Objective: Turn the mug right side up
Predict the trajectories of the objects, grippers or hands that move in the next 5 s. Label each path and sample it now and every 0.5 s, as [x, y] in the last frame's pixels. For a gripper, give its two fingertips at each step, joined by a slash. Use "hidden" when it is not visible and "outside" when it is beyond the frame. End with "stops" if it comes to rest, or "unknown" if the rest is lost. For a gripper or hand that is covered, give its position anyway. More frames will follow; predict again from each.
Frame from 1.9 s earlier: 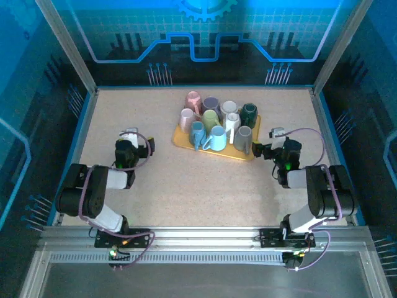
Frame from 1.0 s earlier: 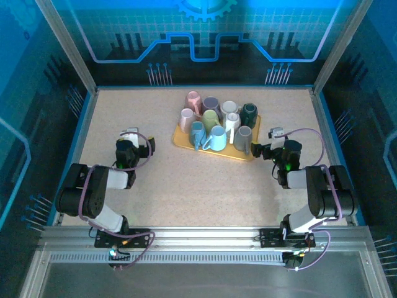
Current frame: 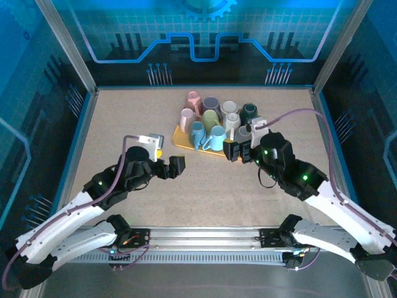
gray mug: [243, 138] [243, 138] [243, 138] [243, 138] [243, 137] [245, 132] [249, 126] [248, 121] [235, 119] [222, 118] [217, 121]
robot's left gripper: [161, 151]/[182, 155] [151, 157]/[173, 157] [148, 166]/[170, 170] [150, 166]/[172, 171] [151, 166]/[173, 170] [151, 166]/[173, 170] [151, 166]/[173, 170] [163, 160]/[183, 164] [204, 140]/[207, 133] [216, 135]/[214, 131] [215, 133]/[215, 133]
robot's right gripper: [229, 133]/[253, 131] [231, 139]/[253, 140] [237, 133]/[258, 133] [242, 138]/[255, 139] [244, 139]/[251, 140] [247, 139]/[249, 139] [253, 138]/[255, 139] [253, 127]/[255, 128] [237, 128]/[238, 129] [227, 130]/[227, 130] [225, 131]/[225, 132]

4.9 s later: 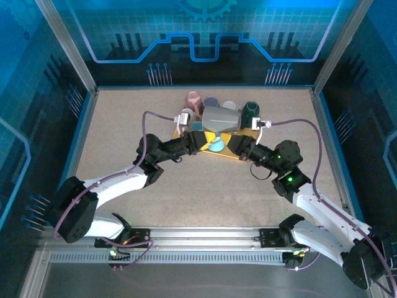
gray mug: [221, 120] [203, 121] [177, 136] [164, 146] hidden hidden hidden [164, 153] stops
robot's left gripper: [216, 134]/[215, 133] [200, 136]/[201, 136] [168, 154]/[170, 154] [161, 156]/[163, 156] [161, 157]/[163, 158] [157, 160]/[163, 161] [155, 161]/[165, 163] [155, 143]/[169, 145] [188, 135]/[202, 137] [190, 132]/[202, 133] [191, 131]/[201, 131]
robot's right gripper: [225, 132]/[225, 132] [226, 131]/[232, 133] [225, 146]/[239, 147] [227, 154]/[243, 153] [227, 155]/[243, 153] [226, 156]/[243, 153] [227, 155]/[244, 153] [228, 155]/[245, 152] [231, 150]/[248, 150] [238, 146]/[255, 147] [239, 146]/[256, 147]

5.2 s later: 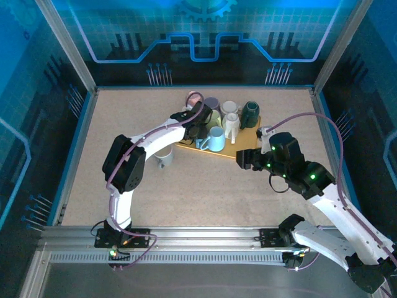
blue mug with red flower: [198, 133] [196, 133] [197, 120] [199, 107] [204, 104] [210, 103] [210, 106] [214, 118] [203, 145] hidden hidden
robot's left gripper: [192, 131]/[201, 131] [192, 136]/[197, 136] [193, 137]/[196, 136] [192, 115]/[194, 115] [206, 116]/[207, 116] [208, 113]/[208, 113] [209, 119]/[209, 119] [191, 135]/[195, 137] [143, 144]/[158, 146] [132, 150]/[149, 152] [131, 150]/[147, 152]
robot's right gripper: [239, 146]/[256, 147] [239, 148]/[255, 150] [240, 149]/[256, 150] [239, 143]/[253, 145] [227, 124]/[228, 129] [223, 117]/[220, 121] [217, 117]/[216, 118] [220, 126]/[221, 127] [203, 154]/[206, 153] [194, 160]/[197, 160] [187, 163]/[191, 162]

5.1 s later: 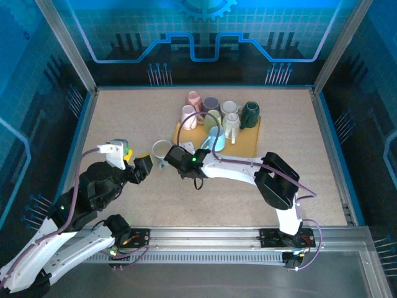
robot's left gripper: [131, 150]/[147, 152] [131, 150]/[148, 152] [131, 151]/[148, 153] [131, 151]/[149, 153] [131, 151]/[149, 153] [143, 149]/[161, 152] [174, 148]/[191, 153] [196, 149]/[212, 155] [208, 139]/[223, 146] [204, 133]/[217, 140] [212, 133]/[220, 138]
robot's right gripper: [187, 163]/[190, 163] [184, 163]/[188, 162] [181, 162]/[188, 162] [177, 162]/[189, 162] [174, 161]/[191, 160] [179, 155]/[197, 150] [220, 145]/[236, 144] [233, 151]/[248, 151] [242, 151]/[257, 151] stops

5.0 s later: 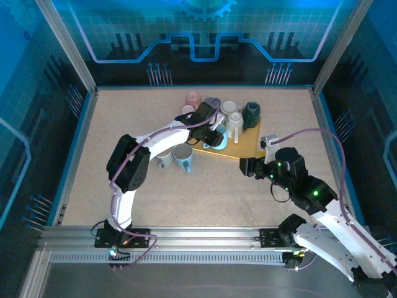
light blue mug: [218, 137] [218, 137] [220, 138] [221, 138] [221, 137] [221, 136] [218, 127] [214, 118] [211, 110] [207, 103] [208, 105]
robot's left gripper: [212, 133]/[220, 138] [211, 135]/[221, 140] [214, 139]/[221, 143] [213, 139]/[220, 143] [212, 138]/[219, 142] [215, 140]/[217, 141] [212, 141]/[213, 142] [211, 122]/[213, 122] [206, 118]/[207, 118] [204, 115]/[204, 115] [206, 118]/[206, 118]
robot's right gripper: [243, 151]/[258, 151] [243, 152]/[258, 152] [243, 154]/[258, 154] [243, 156]/[258, 155] [244, 156]/[258, 156] [244, 156]/[258, 156] [245, 157]/[260, 157] [239, 149]/[249, 150] [227, 133]/[230, 135] [215, 125]/[217, 128] [213, 117]/[212, 118]

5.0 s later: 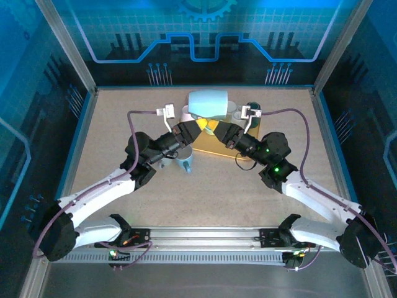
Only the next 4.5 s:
light blue mug: [208, 105] [209, 117] [216, 143] [212, 149] [208, 154] [206, 156] stops
robot's left gripper: [206, 118]/[206, 118] [198, 128]/[200, 129] [160, 140]/[173, 146] [154, 149]/[168, 155] stops
robot's right gripper: [213, 117]/[212, 118] [219, 124]/[219, 125] [221, 151]/[224, 151] [216, 162]/[219, 162] [209, 161]/[212, 161] [207, 162]/[210, 162] [205, 161]/[208, 161] [205, 161]/[208, 161] [203, 161]/[208, 161] [201, 160]/[210, 160]

